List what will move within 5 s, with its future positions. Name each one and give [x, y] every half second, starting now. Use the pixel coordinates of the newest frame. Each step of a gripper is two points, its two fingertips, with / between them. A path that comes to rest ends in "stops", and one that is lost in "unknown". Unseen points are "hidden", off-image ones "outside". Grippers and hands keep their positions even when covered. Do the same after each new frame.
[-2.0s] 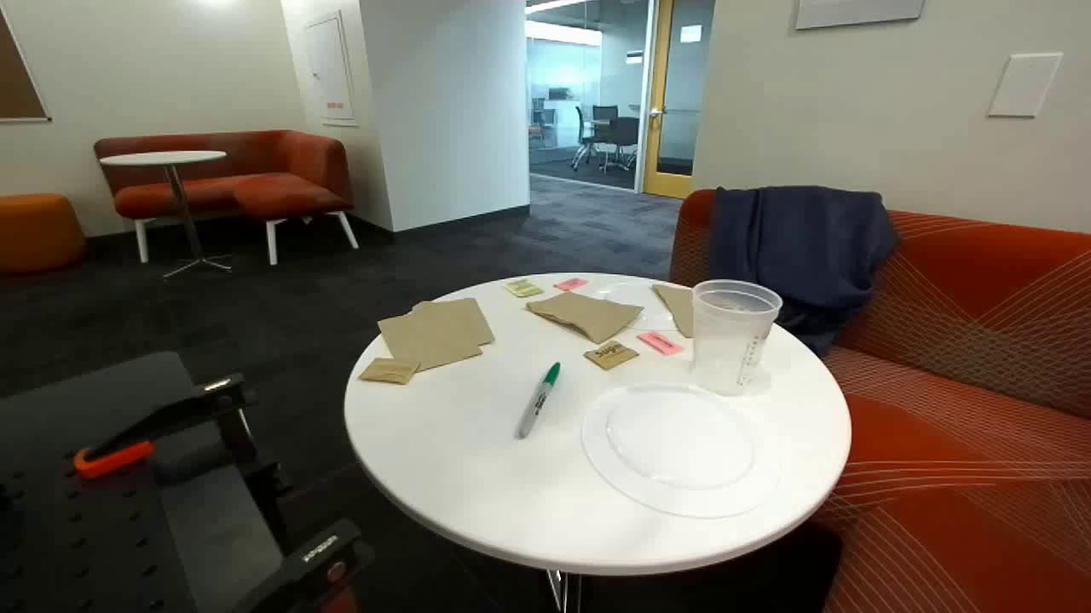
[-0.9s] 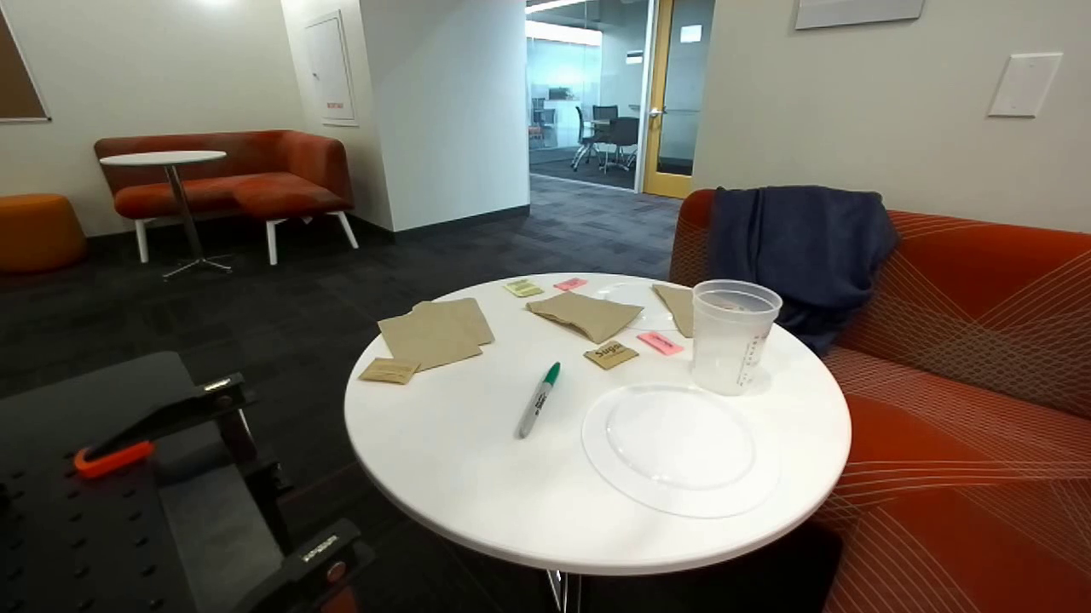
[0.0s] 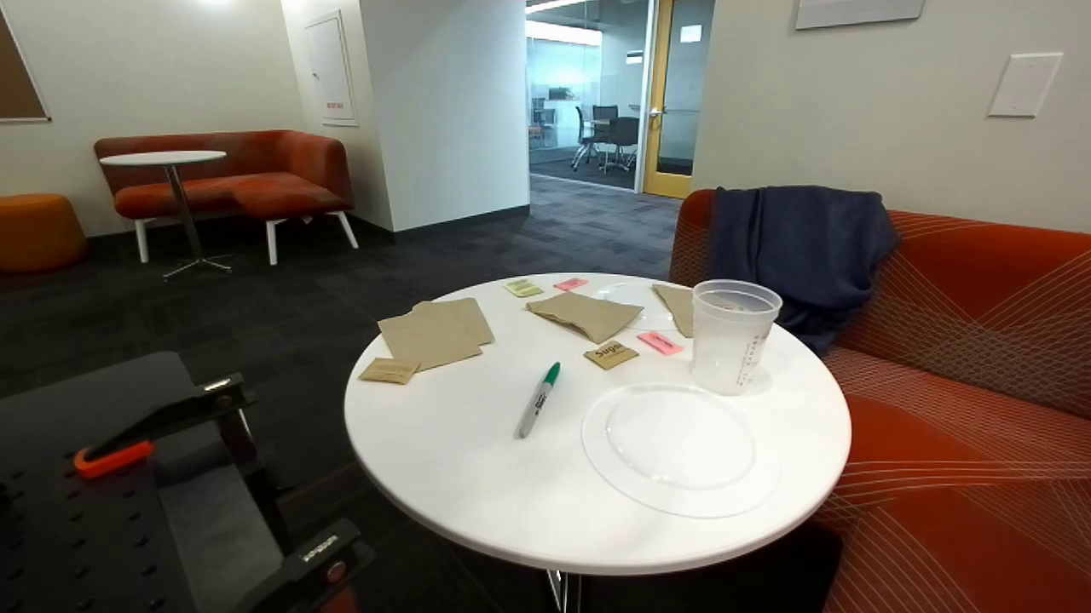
gripper: outside outside outside [736, 15]/[636, 36] [758, 82]/[662, 96] [735, 147]/[643, 150] [728, 179]/[637, 178] [723, 193]/[634, 191] [723, 229]/[639, 224] [724, 249]/[643, 240] [732, 272]/[653, 261]

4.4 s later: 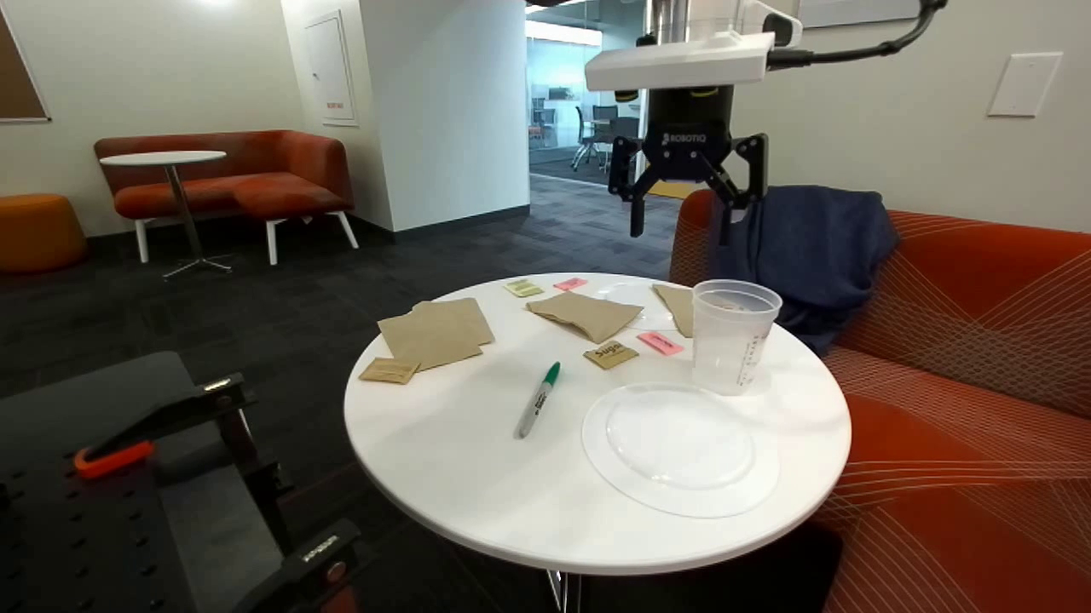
translucent plastic cup: [731, 337] [731, 337] [731, 337] [733, 336] [737, 334] [742, 332] [727, 286] [659, 246] [596, 238] [549, 243] [530, 264]
gripper: [722, 245]/[641, 237] [732, 268]/[652, 257] [731, 287]/[656, 275] [726, 306]/[666, 295] [703, 313]/[685, 310] [709, 310]/[705, 310] [695, 266]/[690, 266] [625, 227]/[620, 226] [558, 220]/[555, 220] [521, 226]/[518, 226] [505, 244]/[501, 244]

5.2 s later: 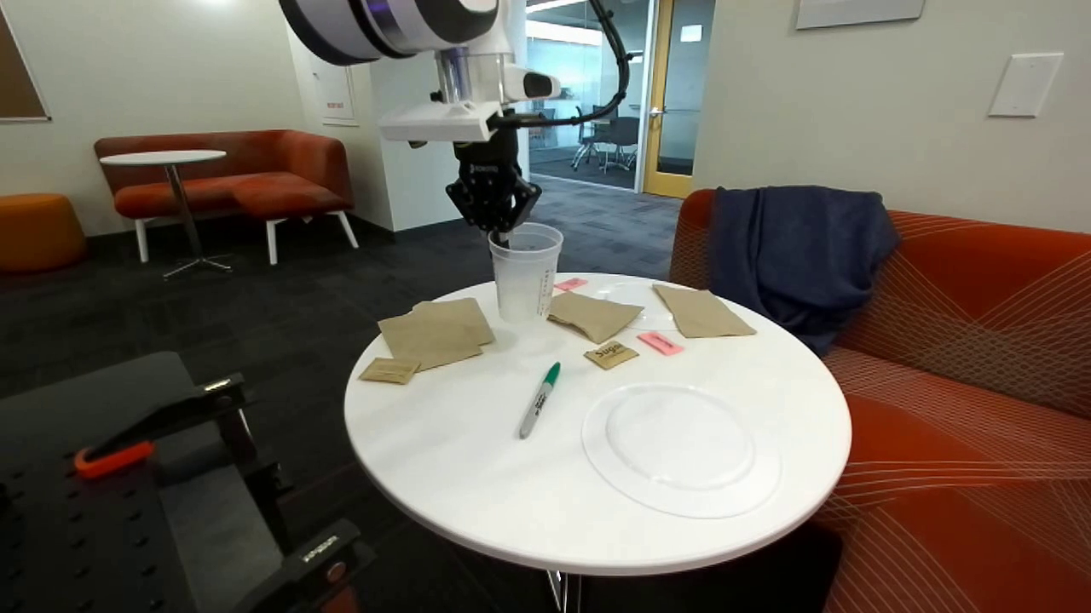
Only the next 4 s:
translucent plastic cup: [525, 274] [523, 291] [522, 305] stops
gripper: [502, 257]/[499, 256] [497, 277]/[494, 276] [501, 285]/[498, 284] [512, 288]/[483, 283] [515, 269]/[467, 262] [518, 227]/[473, 223] [510, 184]/[466, 185] [492, 150]/[448, 151] [481, 145]/[436, 145]

